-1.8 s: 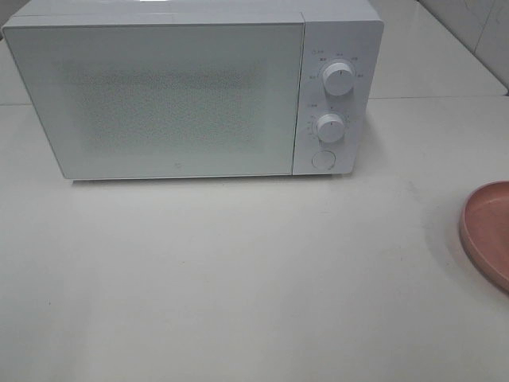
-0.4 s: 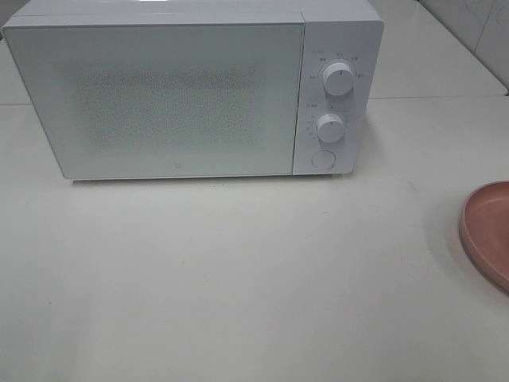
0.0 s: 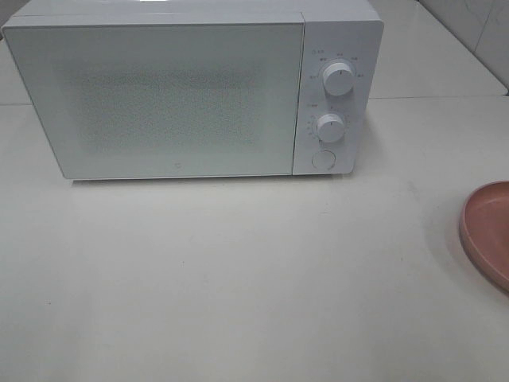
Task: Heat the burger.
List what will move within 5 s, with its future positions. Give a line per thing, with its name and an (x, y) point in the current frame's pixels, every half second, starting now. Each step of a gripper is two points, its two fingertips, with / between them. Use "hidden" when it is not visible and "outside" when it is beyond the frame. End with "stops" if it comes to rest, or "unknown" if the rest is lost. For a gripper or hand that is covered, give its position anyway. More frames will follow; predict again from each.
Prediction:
black robot gripper: outside outside (507, 84)/(507, 81) (474, 86)/(482, 83) (409, 95)/(415, 92) (366, 131)/(371, 129) (350, 148)/(355, 146) (336, 162)/(341, 161) (337, 164)/(341, 165) (343, 171)/(346, 172) (350, 177)/(352, 180)

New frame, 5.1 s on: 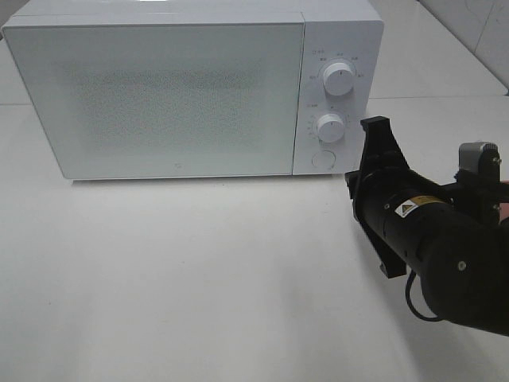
white microwave door: (165, 103) (165, 103) (165, 103) (165, 103) (165, 103) (165, 103) (165, 105) (131, 143) (100, 169) (94, 171) (94, 171)
black robot gripper: (352, 178)/(353, 181) (343, 171)/(345, 174) (334, 163)/(336, 166) (327, 157)/(328, 160) (322, 158)/(324, 162) (322, 157)/(324, 160) (322, 157)/(324, 160) (321, 157)/(323, 160) (320, 157)/(321, 160) (324, 156)/(326, 159) (341, 152)/(345, 156)

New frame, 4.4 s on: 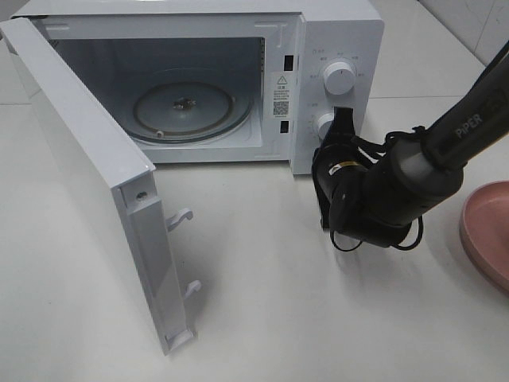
black robot gripper: (321, 157)/(322, 160) (338, 153)/(341, 157) (355, 149)/(360, 154) (372, 145)/(379, 151) (403, 202)/(422, 198) (460, 220)/(492, 208) (474, 212)/(507, 202) (473, 205)/(507, 195) (466, 221)/(507, 209) (456, 242)/(507, 228) (450, 257)/(503, 242)

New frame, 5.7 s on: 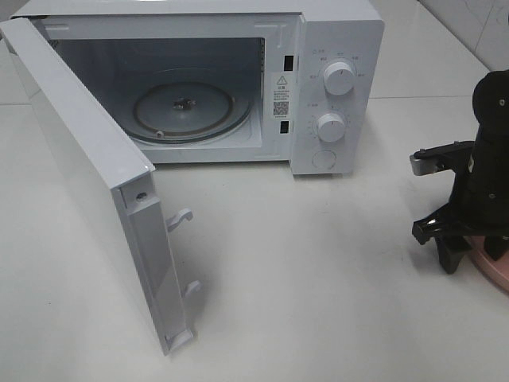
pink plate: (507, 239) (507, 238) (507, 237) (507, 231) hidden hidden hidden (507, 221) (507, 230) (496, 230) (466, 212)
black robot gripper: (449, 272)/(495, 259) (464, 270)/(493, 261) (479, 268)/(492, 263) (490, 260)/(496, 256) (499, 248)/(505, 244) (507, 243)/(507, 239) (507, 253)/(507, 247) (507, 268)/(507, 261) (502, 278)/(504, 270) (490, 279)/(492, 270) (474, 263)/(476, 254)

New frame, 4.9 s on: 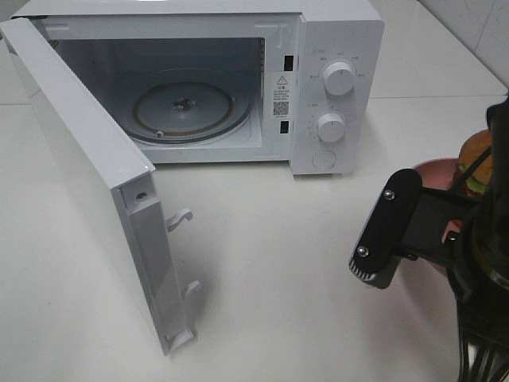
pink plate: (477, 218) (422, 186) (373, 177) (316, 175) (289, 168) (281, 162) (264, 156) (242, 151) (220, 147) (200, 137) (187, 127)
burger: (505, 174) (430, 151) (365, 139) (300, 134) (272, 129) (265, 123) (246, 116) (225, 113) (203, 112) (186, 105) (177, 95)
black robot gripper: (482, 269)/(484, 260) (443, 237)/(445, 228) (410, 223)/(411, 213) (369, 215)/(370, 205) (353, 201)/(353, 192) (353, 185)/(352, 175) (342, 176)/(341, 167) (318, 170)/(317, 161) (291, 163)/(291, 154) (265, 152)/(264, 144) (243, 142)/(243, 134)

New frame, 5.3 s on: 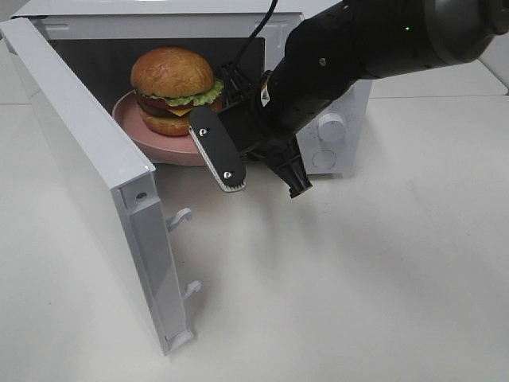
pink plate: (182, 123) (182, 108) (184, 107) (185, 105) stops
burger: (175, 91) (177, 80) (179, 79) (181, 78) (183, 76) stops
black robot gripper: (233, 139)/(232, 131) (224, 127)/(223, 119) (217, 127)/(216, 119) (210, 127)/(210, 120) (205, 127)/(205, 120) (202, 127)/(202, 118) (200, 133)/(200, 115) (199, 145)/(199, 105) (202, 148)/(202, 102) (246, 152)/(250, 97) (289, 155)/(299, 92)

